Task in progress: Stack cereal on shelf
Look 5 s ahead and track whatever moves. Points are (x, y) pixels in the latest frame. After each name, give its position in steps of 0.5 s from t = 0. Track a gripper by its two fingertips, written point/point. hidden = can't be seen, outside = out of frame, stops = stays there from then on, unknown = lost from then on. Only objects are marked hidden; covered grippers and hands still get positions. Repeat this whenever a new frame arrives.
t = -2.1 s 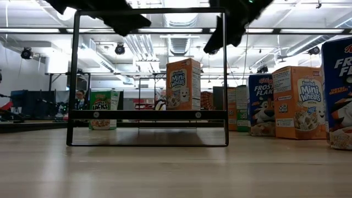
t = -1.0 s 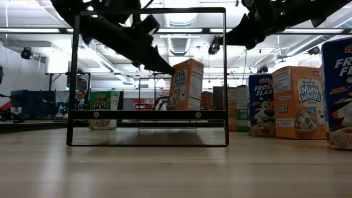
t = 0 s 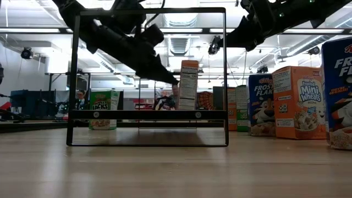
robot's left gripper: (177, 82)/(177, 82) (177, 90)/(177, 90) (177, 88)/(177, 88) (178, 90)/(178, 90) (178, 91)/(178, 91) (179, 90)/(179, 90) (177, 94)/(177, 94) (175, 91)/(175, 91) (159, 62)/(159, 62) (138, 44)/(138, 44) (133, 41)/(133, 41)
robot's right gripper: (217, 43)/(217, 43) (218, 44)/(218, 44) (218, 44)/(217, 44) (218, 44)/(218, 44) (218, 44)/(218, 44) (218, 44)/(218, 44) (218, 44)/(218, 44) (218, 44)/(218, 44) (216, 39)/(216, 40) (218, 43)/(218, 43) (249, 65)/(249, 65)

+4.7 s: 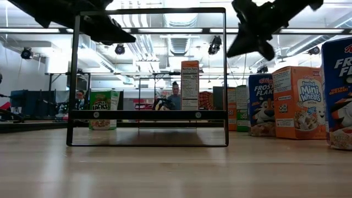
robot's right gripper: (227, 55)/(227, 56) (256, 68)/(256, 68) (243, 75)/(246, 75) (241, 74)/(246, 74) (248, 82)/(249, 82) (248, 87)/(248, 87) (255, 88)/(255, 88) (251, 79)/(252, 79) (248, 76)/(246, 77) (244, 77)/(236, 78) (248, 85)/(239, 86)

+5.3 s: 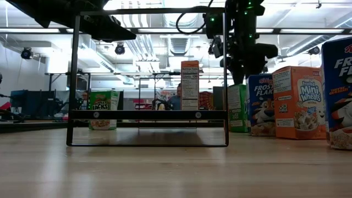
green Apple Jacks cereal box: (241, 108) (241, 108) (241, 108) (241, 108) (243, 104) (238, 88) (229, 63) (220, 38) (200, 66) (191, 77) (189, 78)
robot's right gripper: (249, 91)/(239, 92) (248, 91)/(241, 91) (252, 87)/(242, 87) (250, 95)/(241, 95) (250, 93)/(244, 94) (238, 65)/(237, 68) (234, 21)/(238, 30) (224, 19)/(229, 29) (202, 53)/(206, 58) (195, 58)/(200, 62) (190, 57)/(198, 63)

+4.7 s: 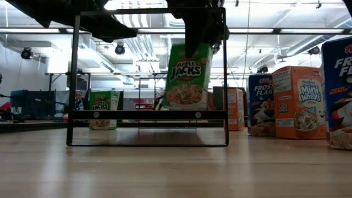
robot's left gripper: (136, 35)/(136, 35) (136, 35)/(136, 35) (136, 33)/(136, 33) (134, 22)/(134, 22) (146, 30)/(146, 30) (161, 45)/(161, 45) (168, 59)/(168, 59) (168, 60)/(168, 60) (170, 64)/(170, 64) (177, 69)/(177, 69) (178, 65)/(178, 65)
robot's right gripper: (191, 58)/(197, 63) (184, 44)/(193, 53) outside (203, 17)/(203, 18) (215, 44)/(215, 44) (214, 59)/(214, 59) (207, 68)/(207, 68) (210, 62)/(210, 62) (206, 65)/(206, 65) (206, 65)/(206, 65) (210, 59)/(210, 59)

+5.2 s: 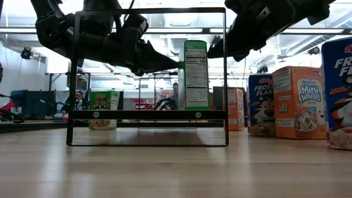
robot's left gripper: (178, 65)/(178, 65) (178, 62)/(178, 62) (178, 61)/(178, 61) (170, 56)/(170, 56) (178, 58)/(178, 58) (183, 59)/(183, 59) (181, 58)/(181, 58) stops
robot's right gripper: (210, 53)/(210, 53) (212, 47)/(212, 47) (212, 47)/(212, 47) (212, 47)/(212, 47) (212, 47)/(212, 47) (212, 48)/(212, 48) (205, 55)/(205, 55) (208, 51)/(208, 51) (209, 52)/(209, 52) (210, 50)/(210, 50) (213, 53)/(213, 53)

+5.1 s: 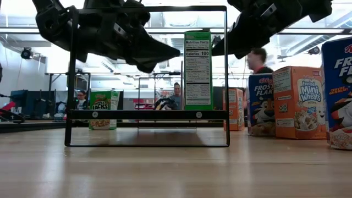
robot's left gripper: (178, 52)/(178, 52) (153, 35)/(153, 35) (126, 52)/(126, 52) (114, 60)/(114, 60) (113, 57)/(113, 57) (115, 58)/(115, 58) (117, 56)/(117, 56) (121, 53)/(121, 53) stops
robot's right gripper: (213, 51)/(213, 51) (216, 32)/(216, 32) (218, 18)/(218, 18) (209, 22)/(209, 22) (233, 59)/(233, 59) (238, 76)/(235, 76) (240, 85)/(231, 82) (239, 89)/(228, 87) (237, 95)/(227, 93) (236, 93)/(226, 92) (235, 92)/(226, 90)

